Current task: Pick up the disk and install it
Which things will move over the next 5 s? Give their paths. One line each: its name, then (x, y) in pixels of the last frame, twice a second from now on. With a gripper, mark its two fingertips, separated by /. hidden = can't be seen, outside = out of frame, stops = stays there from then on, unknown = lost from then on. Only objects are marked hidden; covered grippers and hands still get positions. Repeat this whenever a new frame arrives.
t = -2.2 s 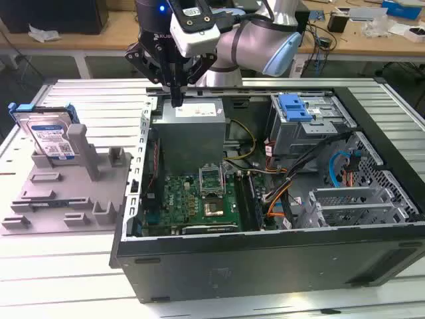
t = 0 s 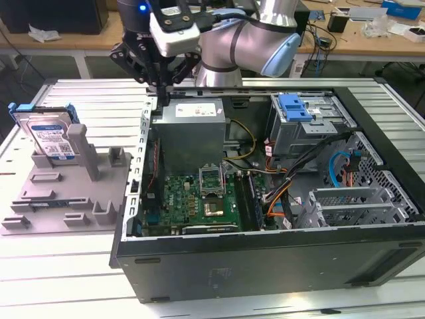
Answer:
gripper: (165, 103)/(165, 103) (142, 99)/(141, 99) (121, 95)/(121, 95) (107, 90)/(106, 90) (93, 87)/(92, 87) (79, 85)/(78, 85) (61, 83)/(60, 83) (45, 82)/(44, 82) (40, 81)/(40, 81) stops

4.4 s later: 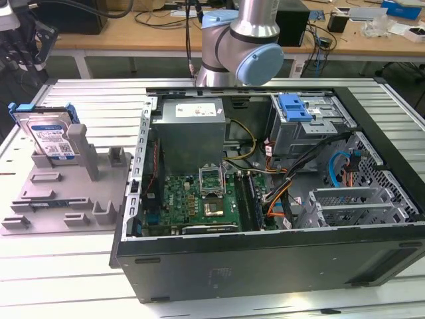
gripper: (40, 81)/(40, 80) (40, 80)/(40, 80) (40, 81)/(39, 81) (36, 81)/(36, 81) (34, 81)/(34, 81) (37, 81)/(25, 82) (38, 81)/(21, 83) (41, 80)/(16, 84) stops

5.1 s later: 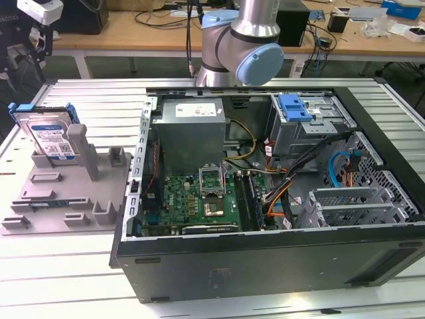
gripper: (38, 80)/(15, 88) (40, 81)/(19, 90) (41, 81)/(20, 91) (40, 82)/(21, 92) (39, 83)/(23, 93) (39, 83)/(24, 95) (38, 84)/(26, 96) (37, 85)/(28, 97) (37, 86)/(29, 97) (37, 86)/(28, 98) (32, 86)/(23, 98)

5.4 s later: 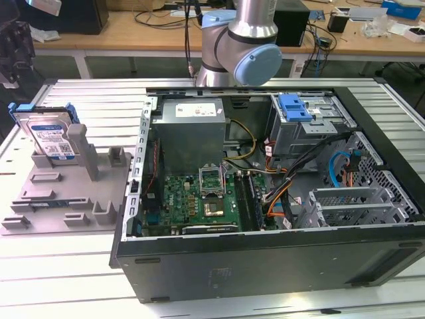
gripper: (30, 86)/(21, 97) (29, 85)/(20, 97) (28, 87)/(19, 98) (28, 88)/(20, 100) (27, 89)/(19, 101) (27, 90)/(19, 102) (27, 93)/(19, 105) (29, 96)/(21, 108) (31, 98)/(23, 110) stops

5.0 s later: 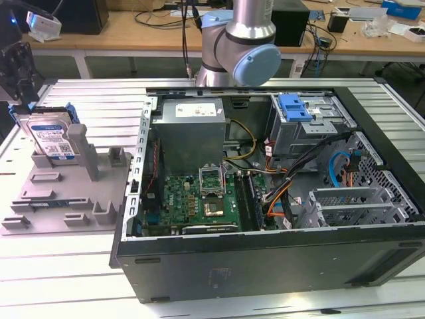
gripper: (31, 101)/(24, 113) (32, 102)/(24, 114) (32, 103)/(24, 115) (32, 104)/(25, 116) (32, 104)/(25, 116) (32, 105)/(24, 117) (32, 106)/(24, 118) (32, 107)/(25, 119) stops

